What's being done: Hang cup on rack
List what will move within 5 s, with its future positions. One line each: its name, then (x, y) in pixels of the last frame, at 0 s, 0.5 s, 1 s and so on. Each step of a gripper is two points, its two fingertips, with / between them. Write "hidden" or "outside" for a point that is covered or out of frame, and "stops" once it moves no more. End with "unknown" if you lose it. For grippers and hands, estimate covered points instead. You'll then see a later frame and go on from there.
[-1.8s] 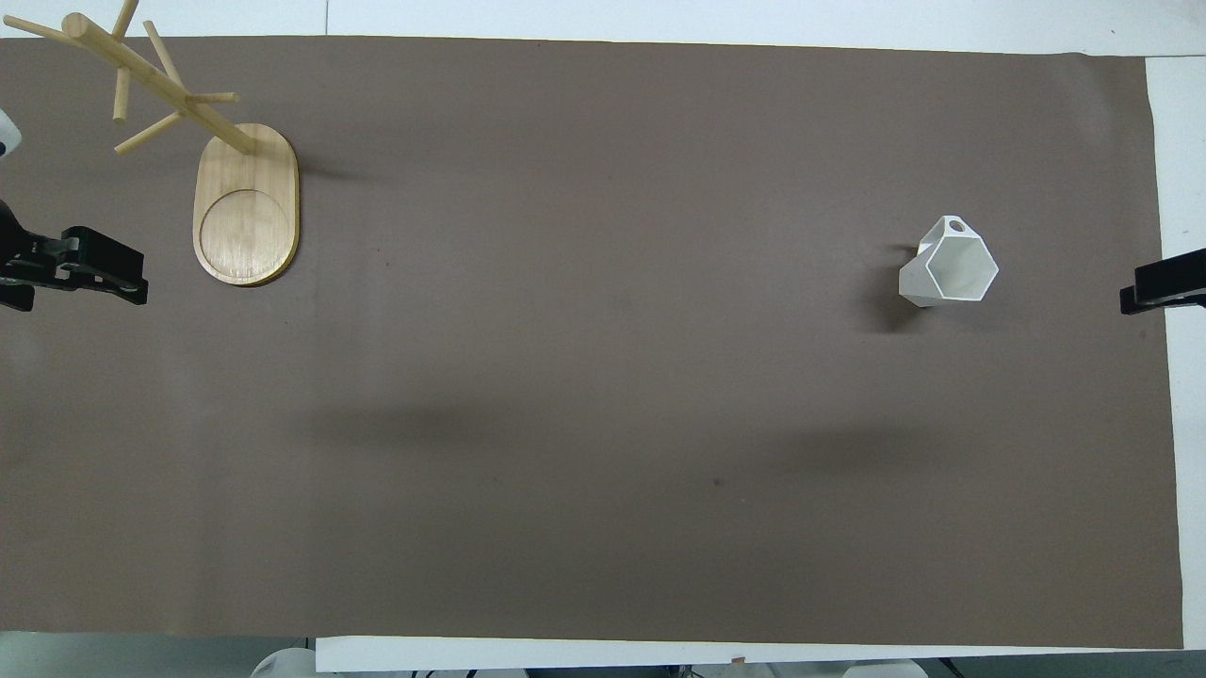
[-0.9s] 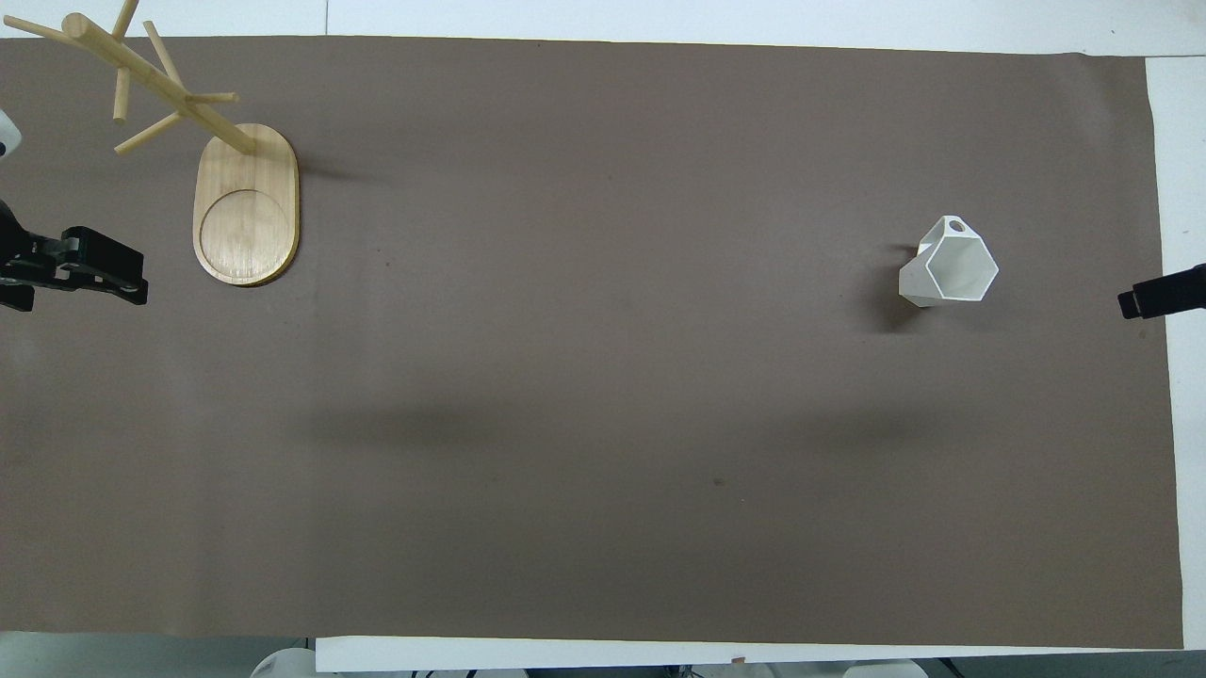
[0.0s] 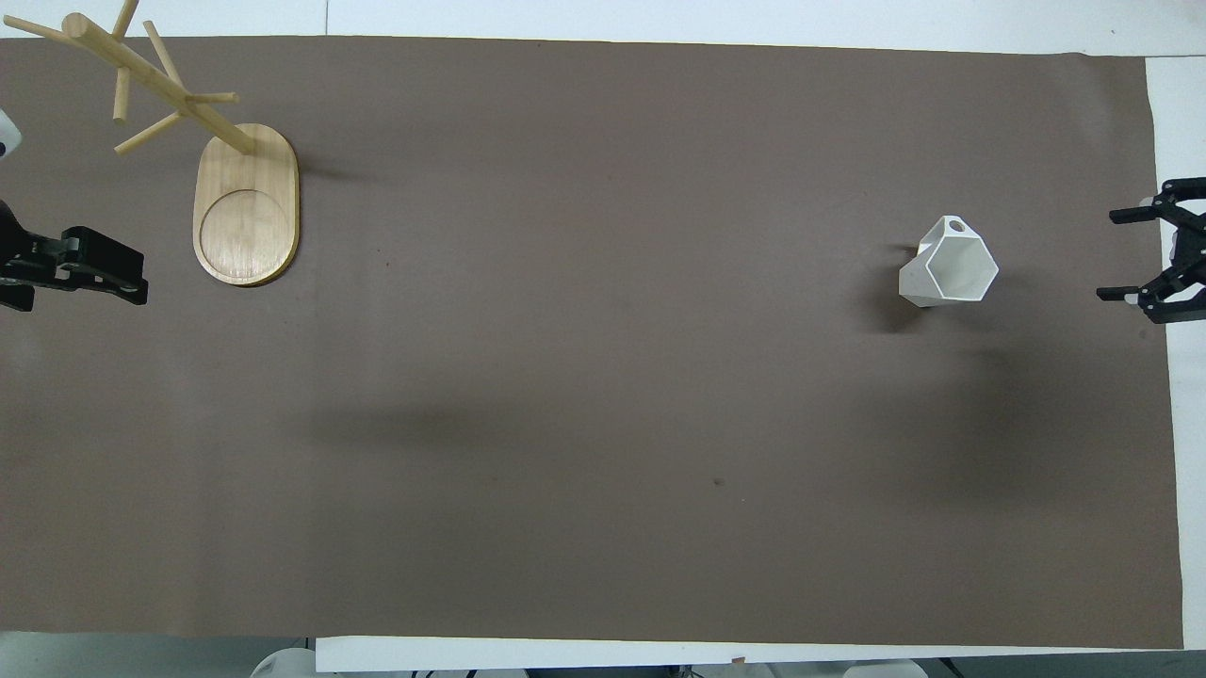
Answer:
white hexagonal cup: (948, 264) (948, 264) (948, 264) (948, 264) (947, 265) (941, 267) (908, 254) (797, 227) (666, 209) (608, 208) (581, 209)
robot's left gripper: (133, 292)/(25, 299) (133, 292)/(25, 299) (133, 292)/(25, 299) (133, 292)/(25, 298) (133, 284)/(26, 290) (133, 282)/(26, 288) (135, 270)/(28, 275) (184, 267)/(78, 265) (362, 274)/(262, 286) (533, 237)/(445, 265) (582, 216)/(497, 246)
robot's right gripper: (1110, 219)/(1097, 290) (1019, 230)/(1011, 297) (977, 249)/(970, 313) (957, 246)/(952, 311) (936, 249)/(932, 315) (914, 249)/(912, 315) (893, 255)/(892, 308) (765, 197)/(767, 256) (619, 206)/(619, 266) (583, 193)/(579, 256) (559, 198)/(551, 260)

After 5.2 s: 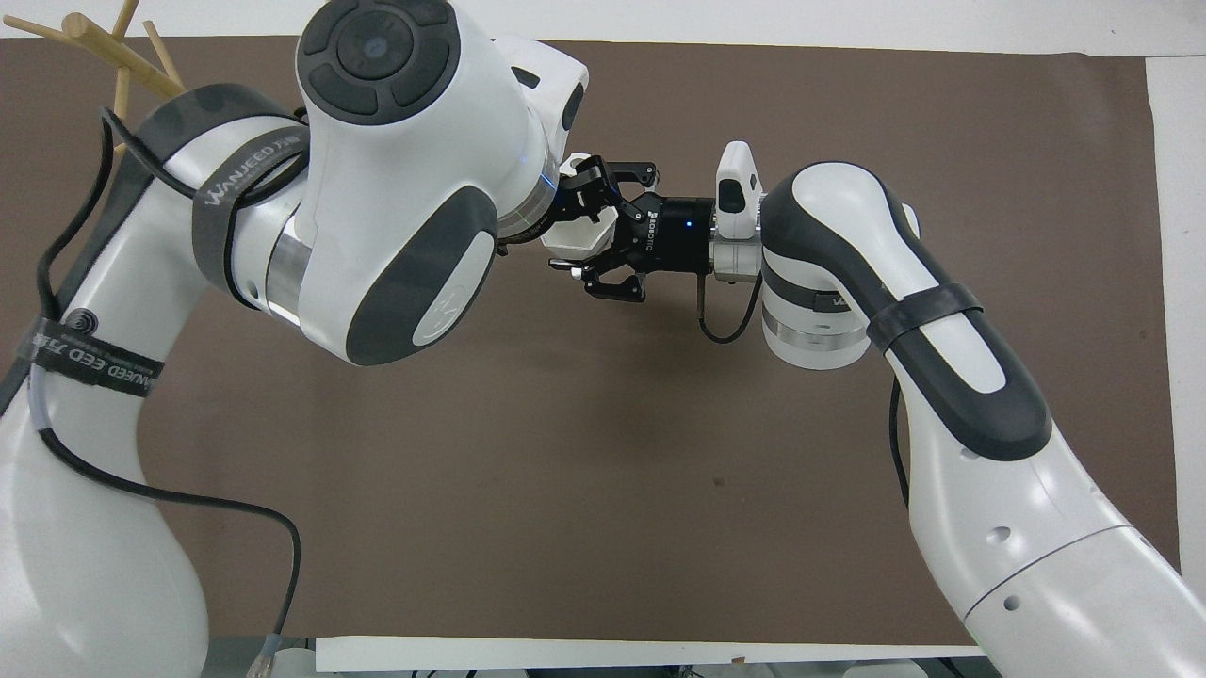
white hexagonal cup: (575, 209) (575, 209) (567, 208) (547, 200) (490, 138) (398, 147) (325, 151) (286, 129) (274, 128) (257, 122) (243, 125)
robot's left gripper: (582, 214)/(499, 244) (560, 230)/(514, 247) (535, 238)/(530, 240) (515, 223)/(511, 225) (459, 169)/(456, 171) (353, 171)/(350, 173) (303, 180)/(301, 182) (266, 157)/(265, 159) (260, 160)/(258, 162) (244, 155)/(243, 158) (224, 152)/(220, 161)
robot's right gripper: (562, 197)/(553, 258) (562, 197)/(553, 258) (557, 197)/(549, 258) (599, 185)/(587, 261) (836, 205)/(840, 284) (992, 214)/(993, 291) (1083, 171)/(1049, 245) (1173, 250)/(1091, 287) outside/(1181, 328) outside/(1164, 327) outside/(1159, 329)

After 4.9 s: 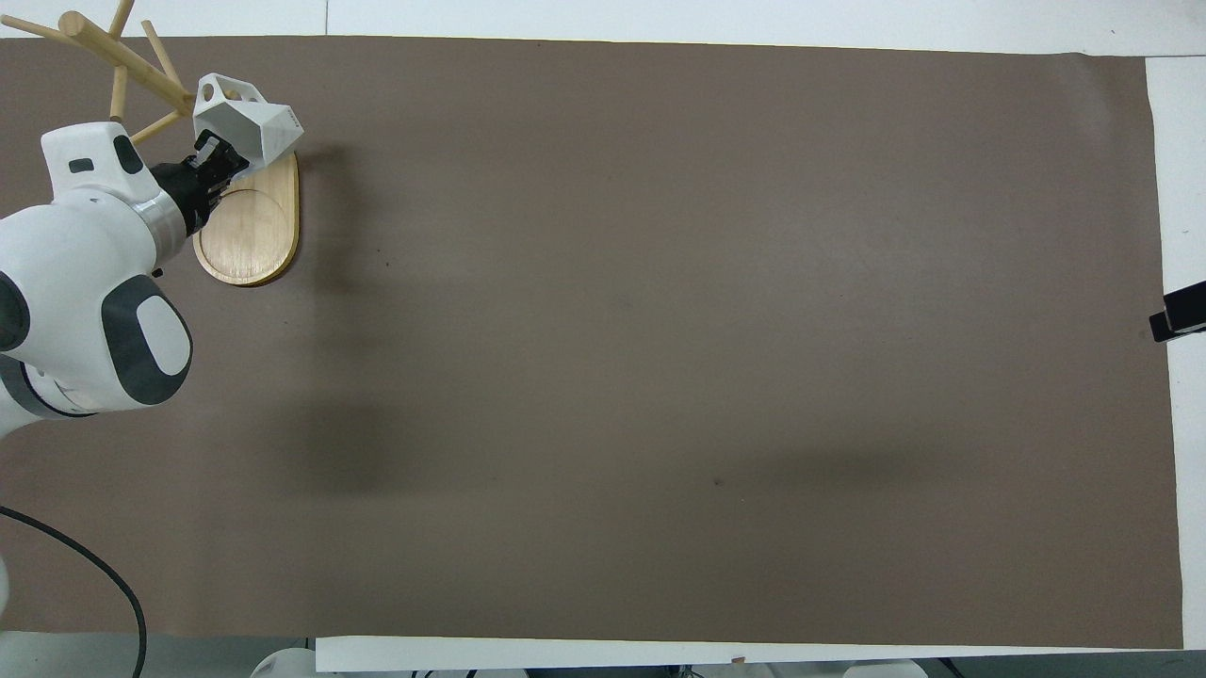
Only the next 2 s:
robot's left gripper: (232, 158)/(230, 161) (228, 142)/(216, 172) (255, 182)/(208, 233) (209, 250)/(124, 277) (126, 278)/(26, 296)

